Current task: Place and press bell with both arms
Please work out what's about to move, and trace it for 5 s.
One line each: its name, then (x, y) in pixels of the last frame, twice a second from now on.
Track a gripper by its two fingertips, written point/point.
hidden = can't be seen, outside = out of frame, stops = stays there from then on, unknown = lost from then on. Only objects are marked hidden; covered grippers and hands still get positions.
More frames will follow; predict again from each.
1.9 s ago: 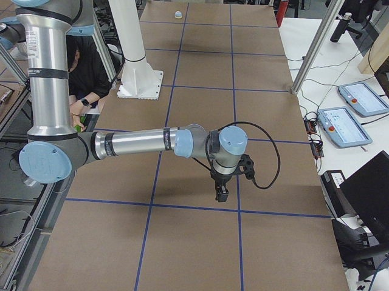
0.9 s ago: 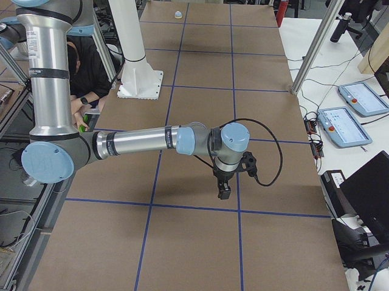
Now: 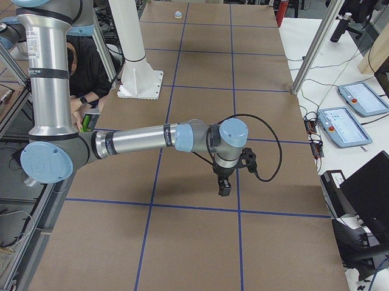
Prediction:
robot's left gripper: outside outside/(213, 1) outside/(209, 5) (190, 2)/(199, 7) (181, 7)/(192, 9) (180, 11)/(190, 11) (179, 15)/(189, 16) (176, 16)/(186, 17) (174, 15)/(184, 16) stops
robot's right gripper: (216, 173)/(221, 193) (217, 172)/(222, 192) (217, 171)/(222, 191) (218, 168)/(223, 188) (219, 167)/(225, 187) (230, 151)/(235, 169) (234, 144)/(240, 161) (237, 141)/(243, 158) stops

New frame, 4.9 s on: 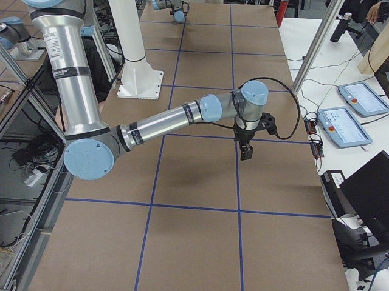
robot's left gripper: (174, 14)/(183, 15) (174, 14)/(183, 15) (174, 15)/(183, 16) (175, 15)/(181, 15) (174, 11)/(180, 12) (173, 2)/(180, 4) (192, 6)/(198, 10) (215, 11)/(220, 16) (235, 22)/(238, 28) (243, 36)/(244, 41) (238, 58)/(238, 63)
robot's right gripper: (237, 142)/(243, 159) (237, 142)/(243, 160) (237, 142)/(243, 159) (237, 142)/(244, 159) (238, 140)/(245, 157) (238, 140)/(245, 158) (238, 143)/(244, 160) (237, 145)/(242, 163) (239, 139)/(243, 157) (245, 128)/(248, 144) (246, 120)/(249, 136)

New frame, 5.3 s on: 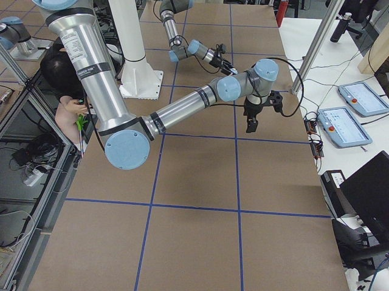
robot's left gripper: (236, 71)/(235, 75) (236, 78)/(236, 83) (237, 82)/(237, 87) (236, 84)/(236, 89) (235, 85)/(235, 91) (237, 80)/(237, 88) (248, 73)/(247, 81) (259, 56)/(257, 66) (258, 43)/(256, 51) (252, 29)/(249, 36) (245, 15)/(241, 23)
robot's right gripper: (245, 116)/(248, 132) (245, 115)/(248, 131) (245, 115)/(248, 130) (245, 114)/(248, 130) (246, 114)/(248, 129) (248, 108)/(251, 124) (250, 105)/(253, 117) (253, 99)/(253, 100) (250, 85)/(250, 85) (243, 77)/(243, 77) (237, 78)/(237, 78)

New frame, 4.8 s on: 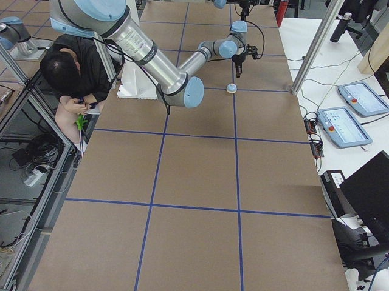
robot's left gripper: (248, 19)/(244, 26) (243, 14)/(239, 21) (243, 14)/(239, 21) (243, 14)/(239, 21) (243, 14)/(239, 21) (243, 13)/(239, 21) (238, 8)/(234, 16) (231, 1)/(227, 8) outside outside outside
robot's right gripper: (238, 77)/(238, 77) (237, 81)/(237, 81) (237, 84)/(237, 84) (235, 85)/(235, 85) (235, 85)/(235, 85) (237, 78)/(237, 78) (237, 85)/(237, 85) (241, 106)/(245, 115) (239, 133)/(245, 148) (225, 160)/(230, 179) (218, 174)/(220, 194)

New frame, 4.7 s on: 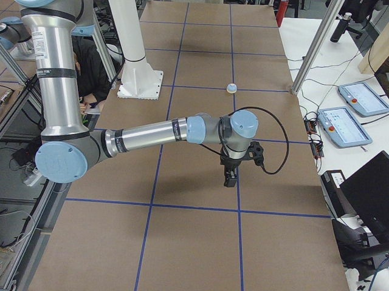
robot's right gripper: (223, 164)/(227, 184) (215, 177)/(217, 197) stops

